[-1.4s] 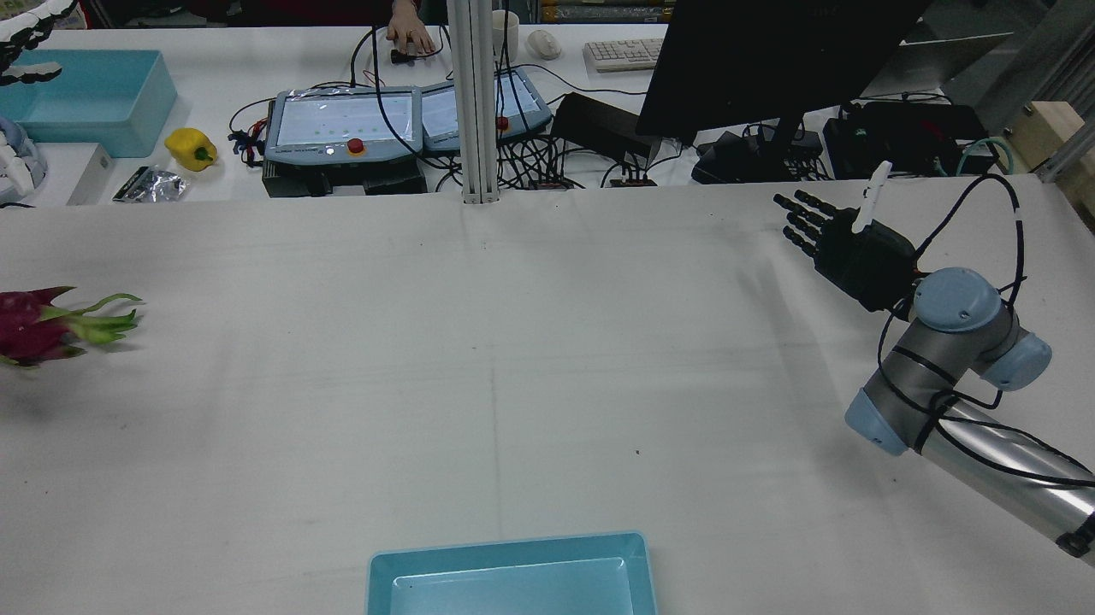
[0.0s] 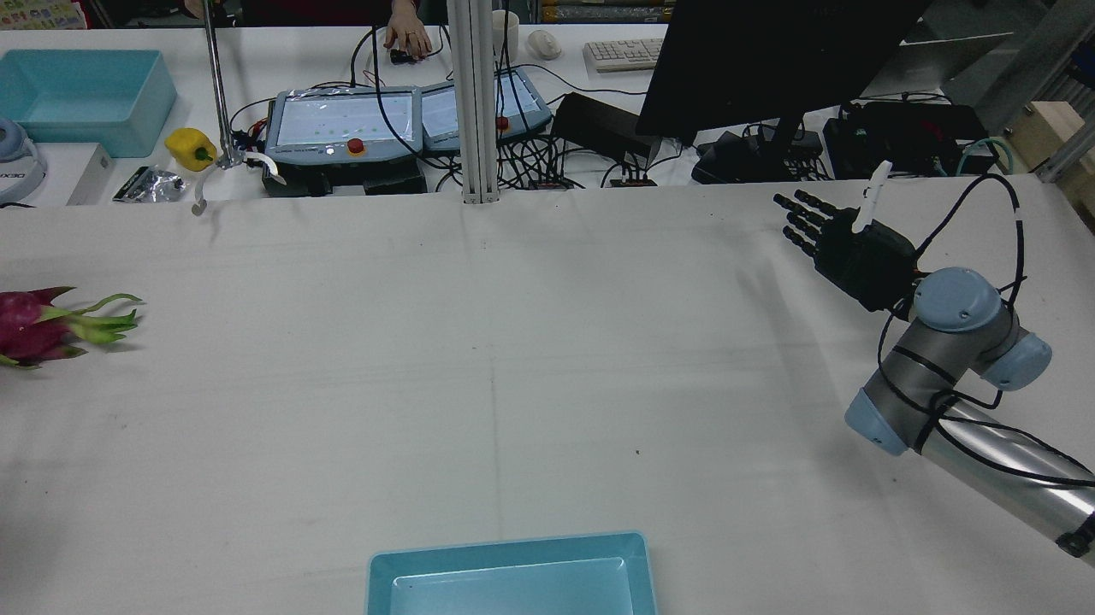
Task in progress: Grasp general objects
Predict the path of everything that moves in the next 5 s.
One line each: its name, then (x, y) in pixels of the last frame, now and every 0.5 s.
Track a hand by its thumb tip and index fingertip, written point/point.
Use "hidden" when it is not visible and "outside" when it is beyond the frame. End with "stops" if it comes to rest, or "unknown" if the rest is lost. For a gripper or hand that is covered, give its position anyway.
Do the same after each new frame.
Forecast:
dragon fruit: (38, 326) (38, 326) (38, 326) (38, 325) (37, 325) (35, 327) (23, 323) (14, 283) (22, 267) (34, 259) (73, 276)
metal reacher grabber tool: (226, 116) (222, 155) stops
left white robot hand: outside (0, 350)/(38, 244) (0, 379)/(72, 260) (22, 388)/(84, 258) (27, 354)/(87, 266) (26, 354)/(72, 301) (30, 343)/(51, 299) (27, 304)/(39, 259) (30, 284)/(54, 237) (35, 269)/(74, 221) (65, 281)/(121, 237)

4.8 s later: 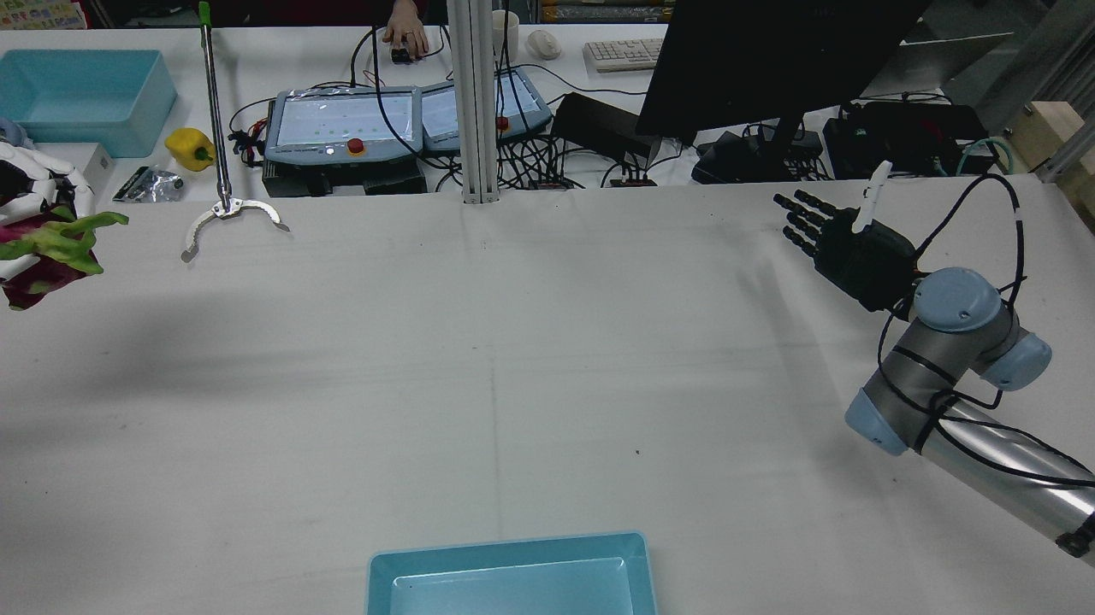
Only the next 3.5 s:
dragon fruit: (41, 255) (138, 319) (228, 404) (298, 490) (364, 576) hidden hidden hidden
left white robot hand: (38, 260)/(86, 212) (123, 330)/(188, 292) (202, 421)/(276, 390) (266, 503)/(352, 485) (326, 583)/(427, 578) (398, 613)/(494, 609) (476, 612)/(555, 598) (554, 611)/(617, 587)

